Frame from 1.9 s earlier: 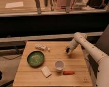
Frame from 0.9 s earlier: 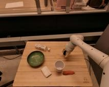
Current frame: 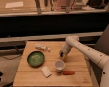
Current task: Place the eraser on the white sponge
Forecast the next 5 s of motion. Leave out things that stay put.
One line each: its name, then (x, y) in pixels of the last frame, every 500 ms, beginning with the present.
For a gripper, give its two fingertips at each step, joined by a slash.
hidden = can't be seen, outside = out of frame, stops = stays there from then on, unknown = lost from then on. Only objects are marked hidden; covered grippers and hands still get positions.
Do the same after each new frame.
black eraser: (62, 55) (60, 56) (58, 57) (57, 58) (55, 60) (53, 62) (50, 64) (48, 66) (47, 67) (47, 68) (47, 68)
white plastic cup: (60, 66) (60, 66) (60, 66) (60, 66) (59, 67) (58, 69) stops
robot's right gripper: (61, 55)/(61, 55) (60, 56)/(59, 56) (58, 58)/(58, 57) (57, 59)/(56, 58) (55, 60)/(55, 60) (53, 62)/(52, 62) (51, 65)/(50, 65) (48, 67)/(47, 66) (48, 68)/(47, 67) (47, 68)/(47, 68) (47, 69)/(47, 68)

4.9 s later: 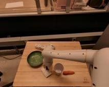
robot's right gripper: (47, 69)/(47, 68) (48, 69)/(47, 69) (48, 69)/(47, 69) (48, 69)/(47, 69) (49, 70)/(47, 69) (49, 70)/(47, 69) (49, 70)/(47, 69) (49, 70)/(48, 69) stops

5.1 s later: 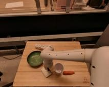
robot's right gripper: (50, 70)/(48, 69) (50, 70)/(48, 69) (51, 71)/(46, 69) (52, 71)/(46, 69) (52, 71)/(45, 69) (54, 71)/(43, 68) stops

